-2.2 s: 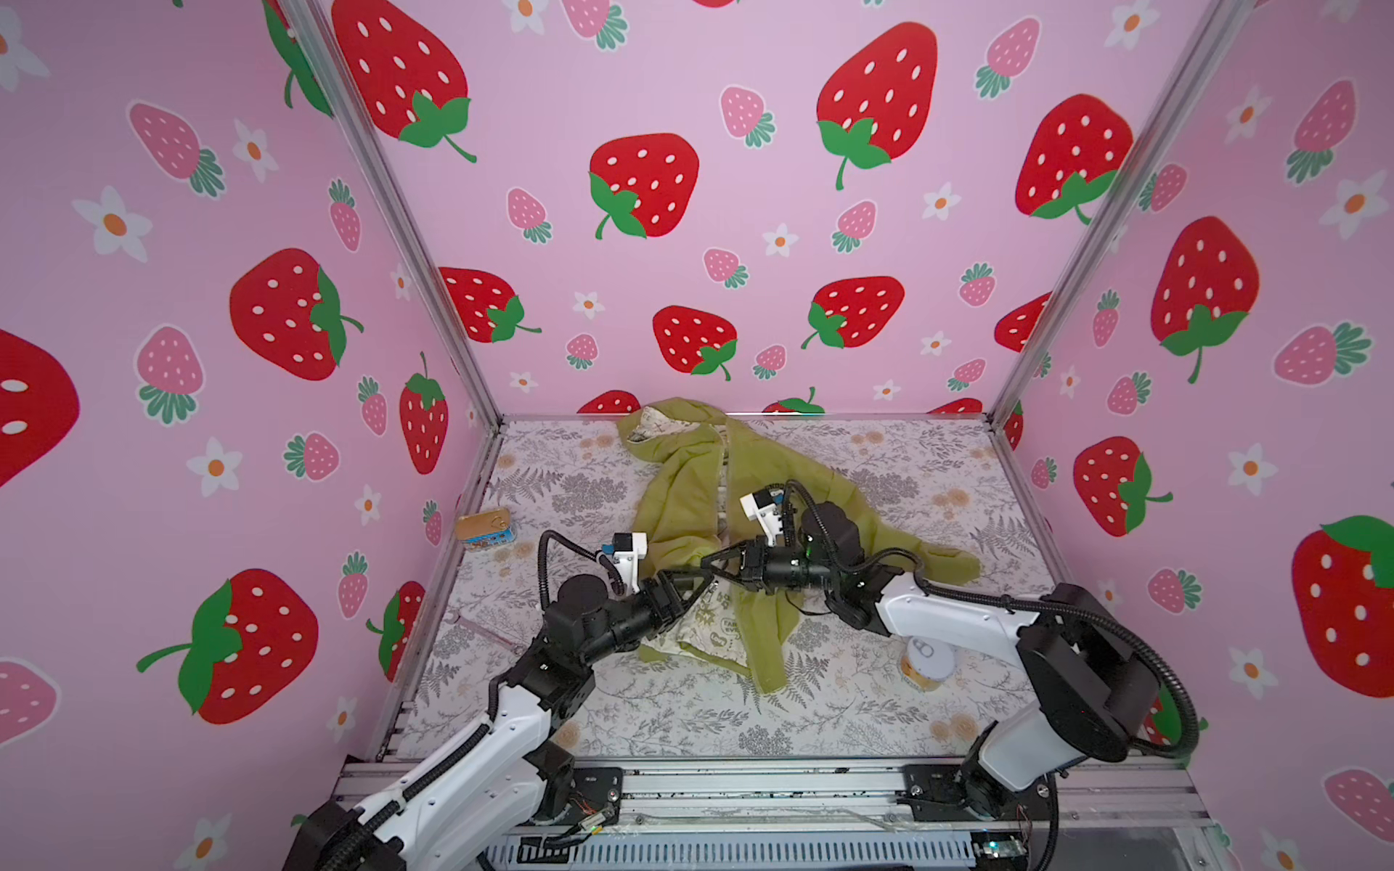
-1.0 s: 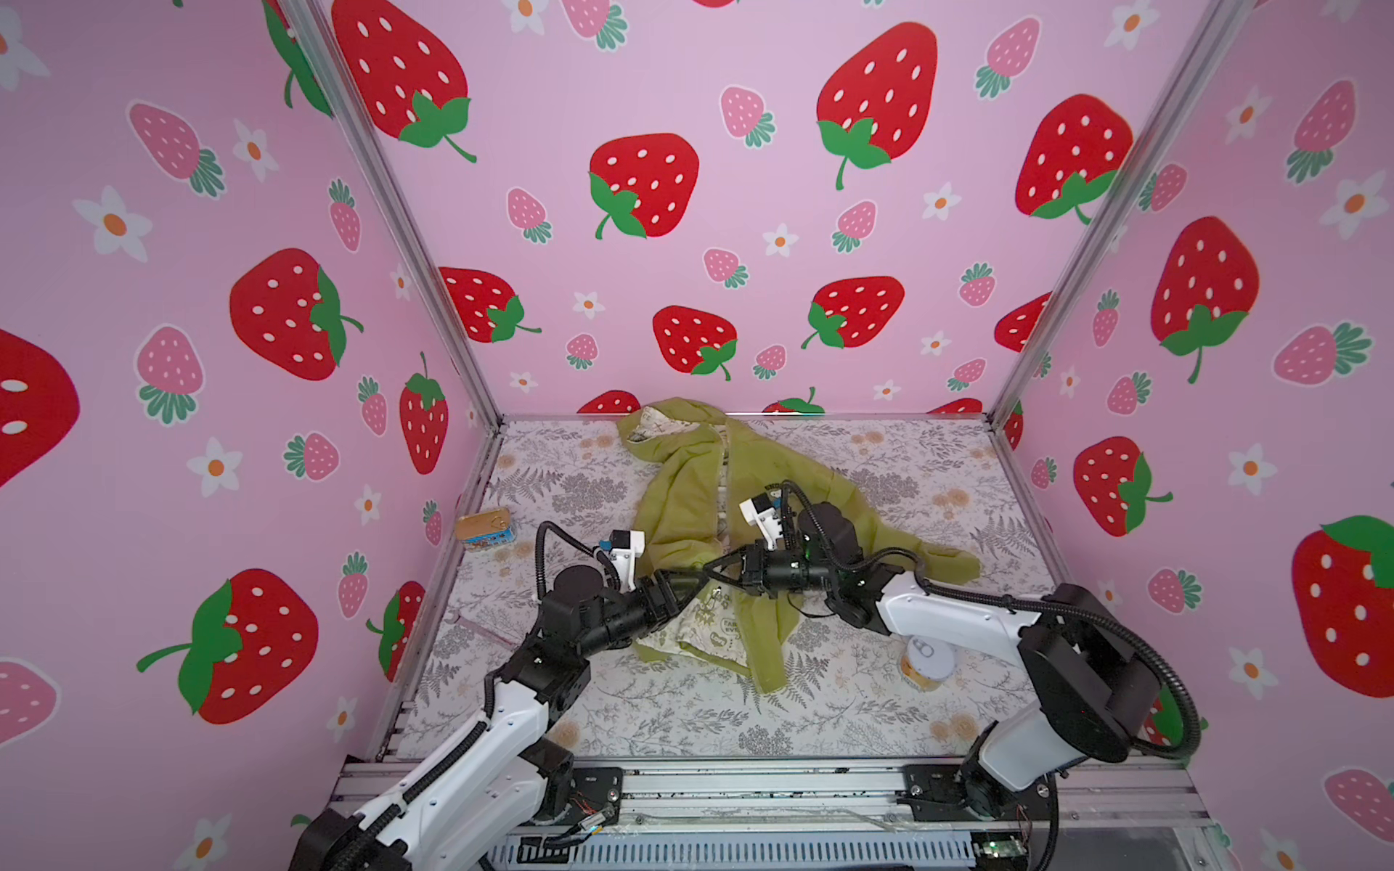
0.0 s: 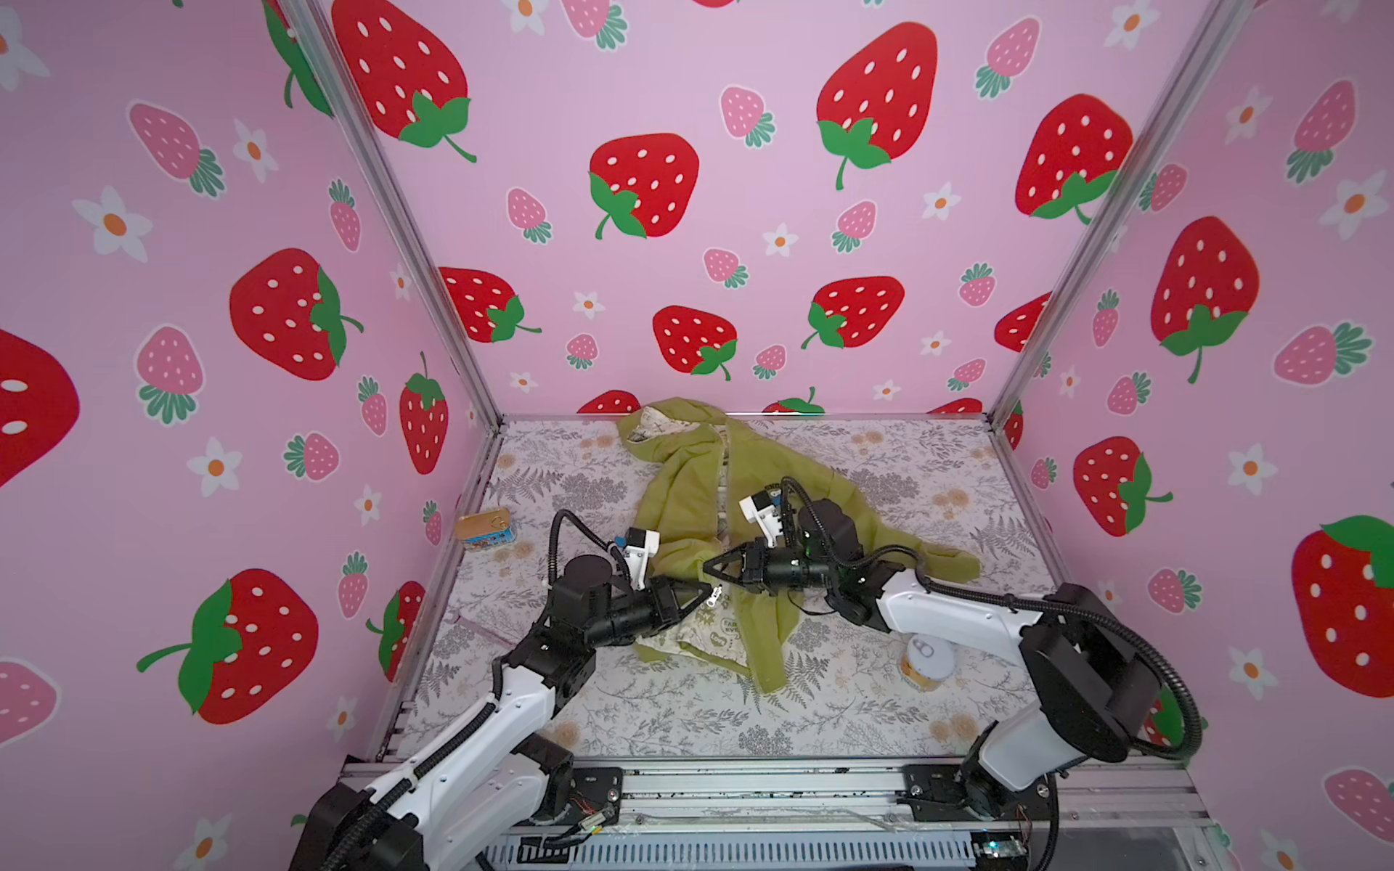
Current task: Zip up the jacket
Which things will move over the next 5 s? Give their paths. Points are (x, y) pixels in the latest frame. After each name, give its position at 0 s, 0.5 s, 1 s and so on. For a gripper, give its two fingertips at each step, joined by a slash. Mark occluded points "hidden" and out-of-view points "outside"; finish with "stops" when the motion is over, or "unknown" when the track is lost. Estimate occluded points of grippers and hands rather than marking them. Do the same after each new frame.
robot's right gripper: (705, 568)/(705, 568) (705, 569)/(705, 569) (705, 569)/(705, 569) (702, 572)/(702, 572) (717, 562)/(731, 571) (772, 615)/(794, 618) (771, 693)/(796, 698) (757, 687)/(774, 694) (754, 686)/(764, 690) (749, 682)/(756, 685) (743, 683)/(748, 685)

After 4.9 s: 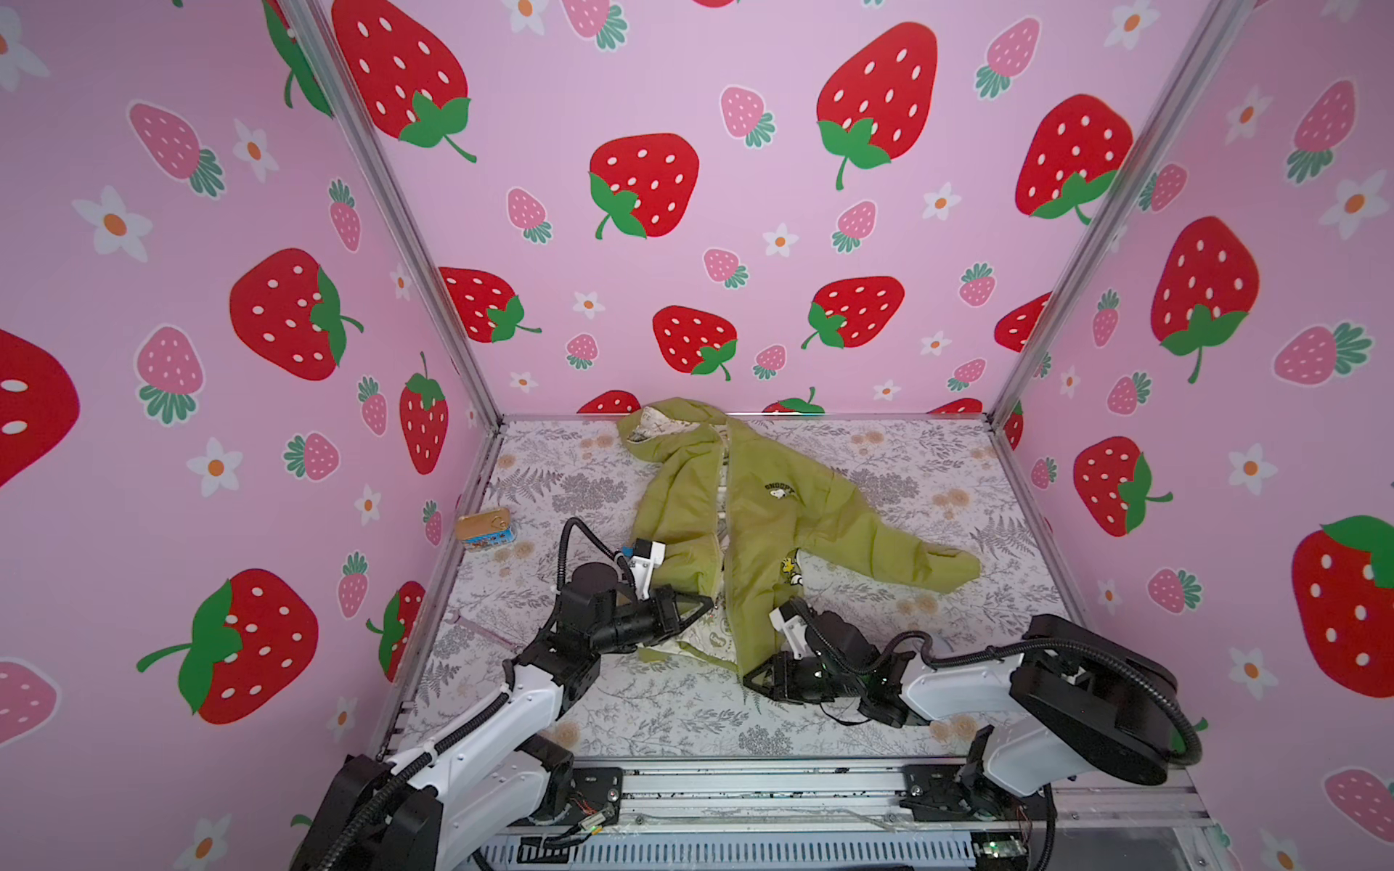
robot's left gripper: (710, 603)/(710, 602) (709, 603)/(709, 603) (706, 608)/(706, 607) (692, 564)/(693, 564) (706, 552)/(706, 552) (722, 526)/(722, 526) stops
robot's right gripper: (744, 683)/(749, 685) (740, 684)/(742, 685) (736, 676)/(736, 677) (756, 590)/(757, 590) (774, 559)/(775, 559) (759, 513)/(759, 513) (757, 505)/(757, 505) (759, 501)/(759, 501) (749, 497)/(749, 497) stops

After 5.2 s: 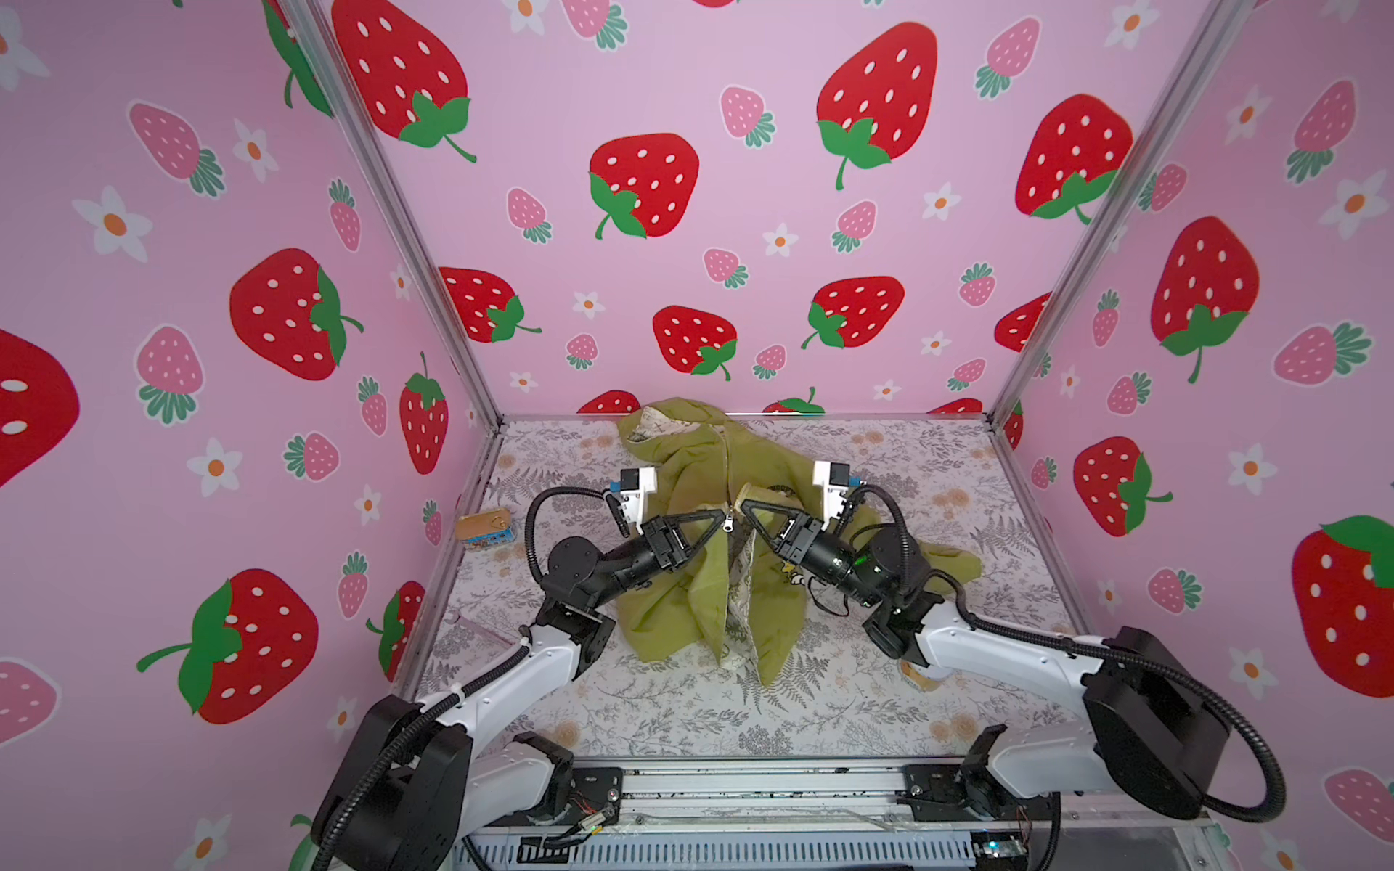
robot's left gripper: (722, 516)/(722, 516) (722, 516)/(722, 516) (721, 518)/(721, 518) (721, 519)/(721, 519) (721, 519)/(721, 519) (723, 522)/(723, 522) (724, 524)/(724, 524) (724, 529)/(724, 529) (723, 530)/(723, 530) (719, 536)/(719, 536) (715, 543)/(716, 543)
robot's right gripper: (744, 504)/(744, 504) (743, 505)/(743, 505) (742, 509)/(742, 509) (740, 514)/(740, 514) (739, 519)/(739, 519) (739, 526)/(739, 526) (739, 533)/(739, 533) (737, 541)/(737, 541) (735, 543)/(735, 543) (728, 550)/(729, 550) (725, 558)/(725, 558)

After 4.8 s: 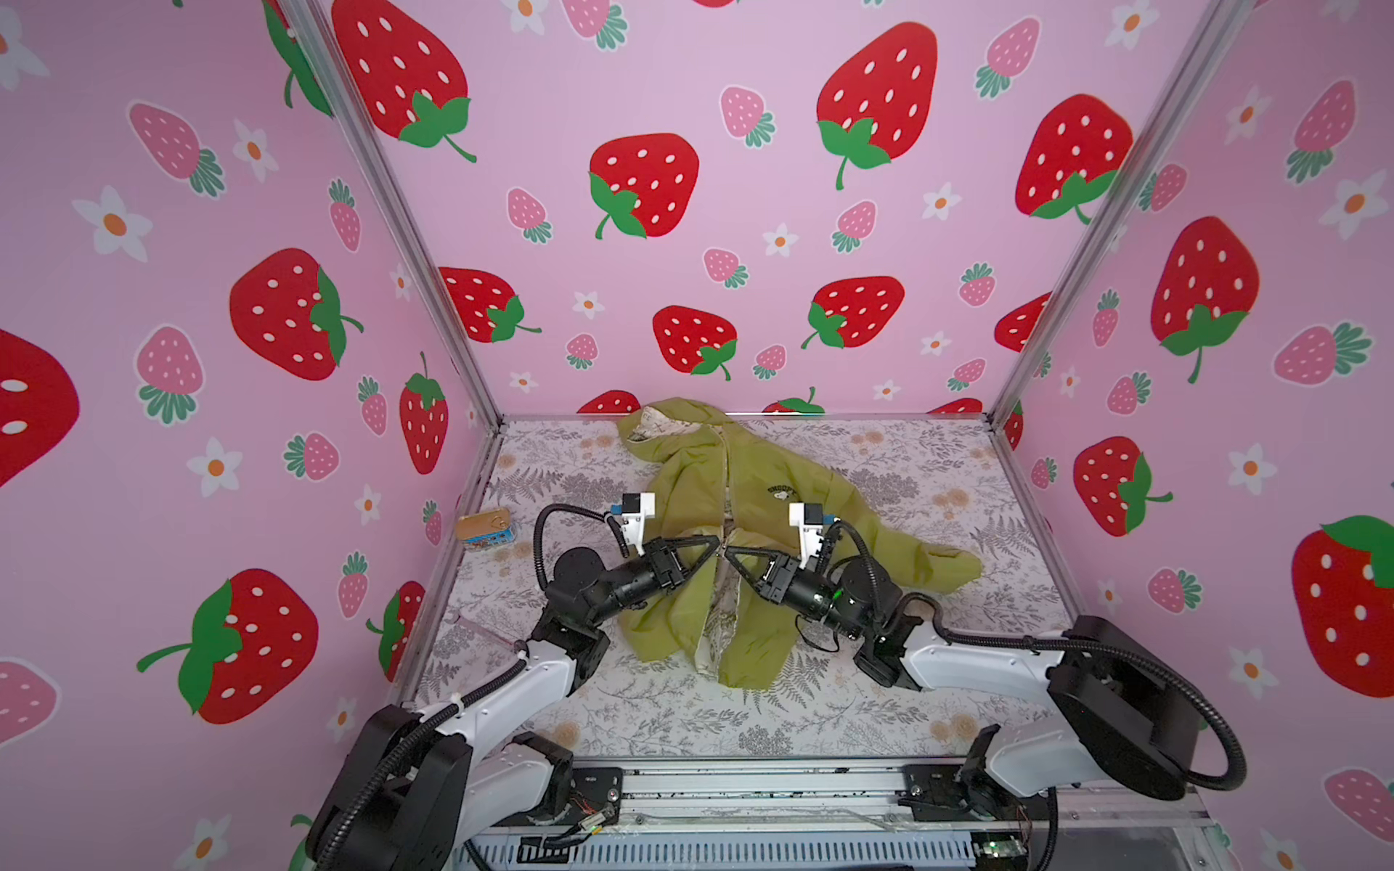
robot's left gripper: (716, 541)/(717, 541) (715, 550)/(715, 549) (710, 543)/(710, 543) (704, 560)/(704, 559) (704, 576)/(704, 575) stops
robot's right gripper: (726, 554)/(726, 554) (725, 565)/(725, 565) (717, 616)/(726, 616) (726, 549)/(749, 535) (717, 575)/(737, 555) (692, 599)/(713, 568) (700, 594)/(716, 569) (705, 587)/(715, 572) (707, 586)/(714, 575) stops

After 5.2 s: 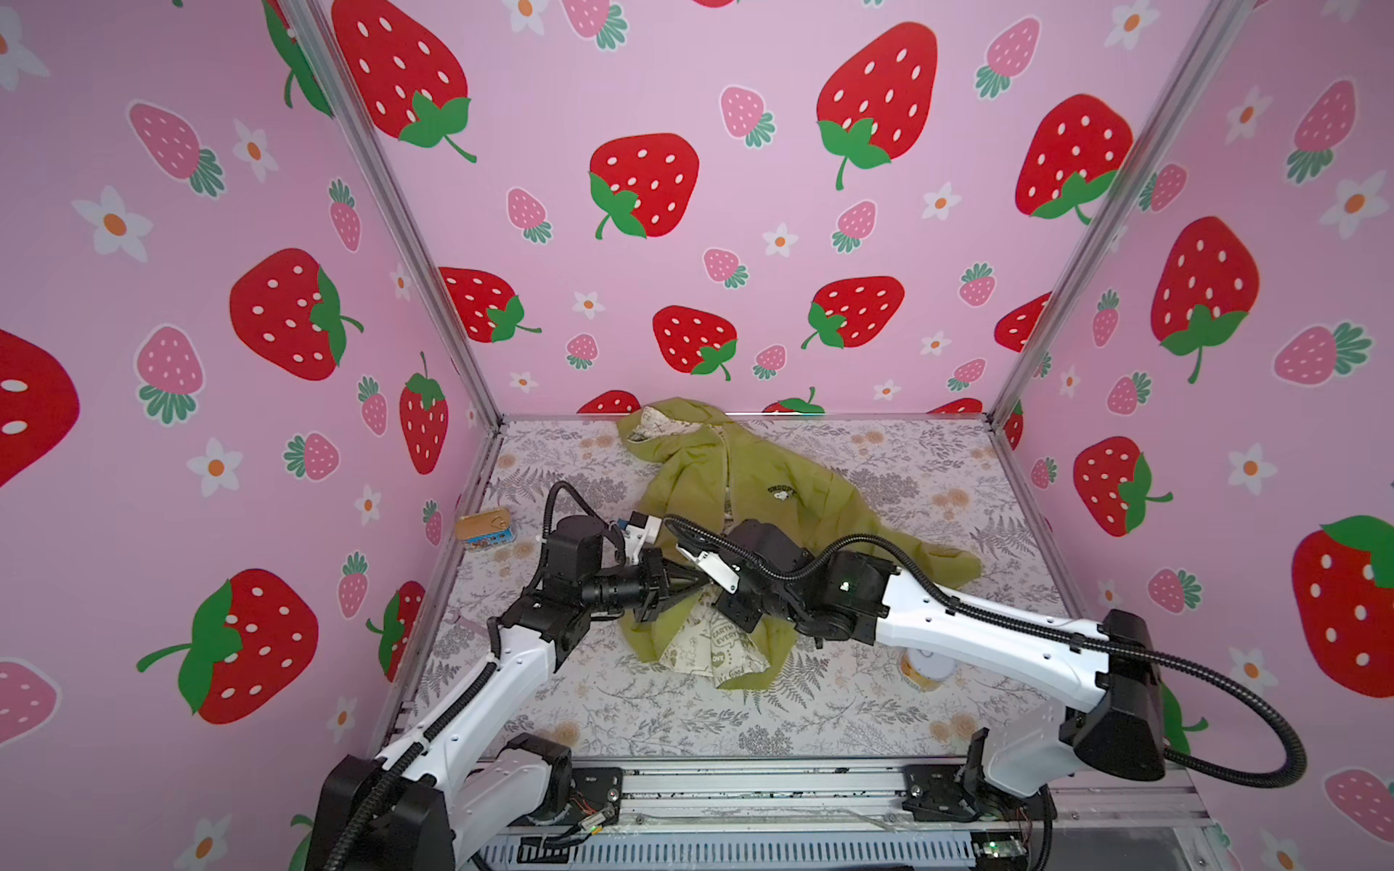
robot's left gripper: (706, 579)/(706, 579) (702, 583)/(708, 571) (692, 601)/(701, 588) (700, 615)/(711, 603) (719, 615)/(729, 607) (726, 606)/(727, 606) (723, 604)/(723, 604) (715, 610)/(724, 603) (715, 603)/(720, 596) (701, 594)/(702, 594) (691, 580)/(692, 580)
robot's right gripper: (714, 577)/(714, 577) (712, 584)/(712, 584) (716, 579)/(716, 579) (719, 576)/(719, 576) (716, 578)/(716, 578) (716, 576)/(716, 576) (722, 569)/(722, 569) (726, 569)/(726, 569) (723, 575)/(723, 575) (764, 528)/(803, 514) (844, 517)/(890, 523)

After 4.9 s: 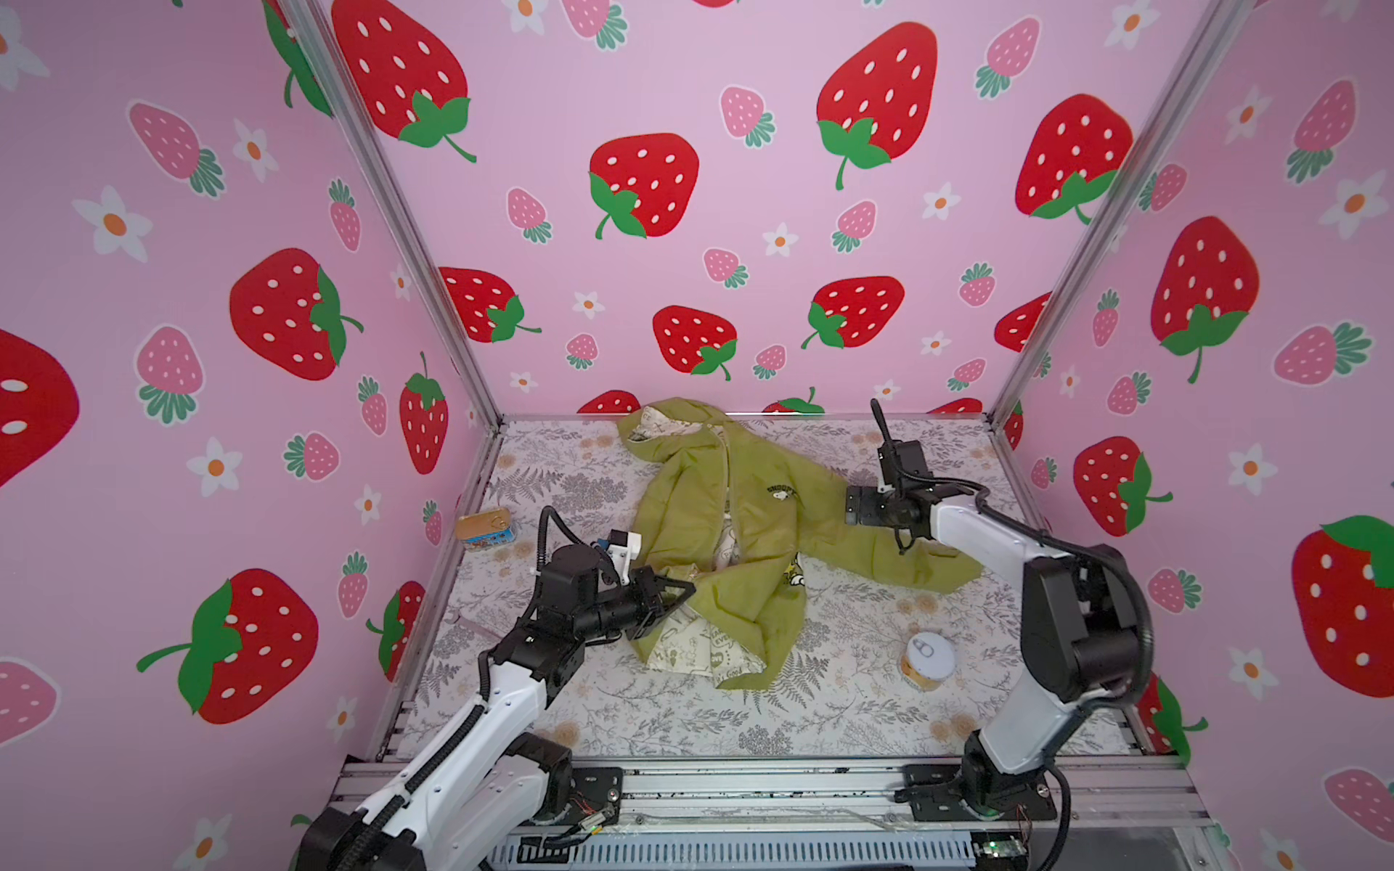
olive green jacket: (754, 540) (744, 541) (698, 551) (682, 552) (678, 553) (678, 555) (677, 555) (677, 555) (684, 542) (717, 477) (723, 431)
robot's left gripper: (692, 588)/(692, 588) (682, 533)/(683, 532) (666, 501)/(666, 500) (656, 493)/(656, 492) (656, 538)/(656, 538) (655, 587)/(656, 586) (656, 588)/(657, 587) (657, 589)/(657, 588) (657, 592)/(657, 591) (643, 527)/(643, 526) (599, 435)/(599, 434)
robot's right gripper: (848, 504)/(896, 511) (823, 519)/(850, 525) (744, 545)/(765, 551) (695, 550)/(718, 561) (750, 473)/(789, 484) (712, 460)/(749, 465) (686, 451)/(721, 457) (685, 456)/(704, 464) (698, 453)/(698, 453) (732, 320)/(733, 321) (746, 268)/(746, 268)

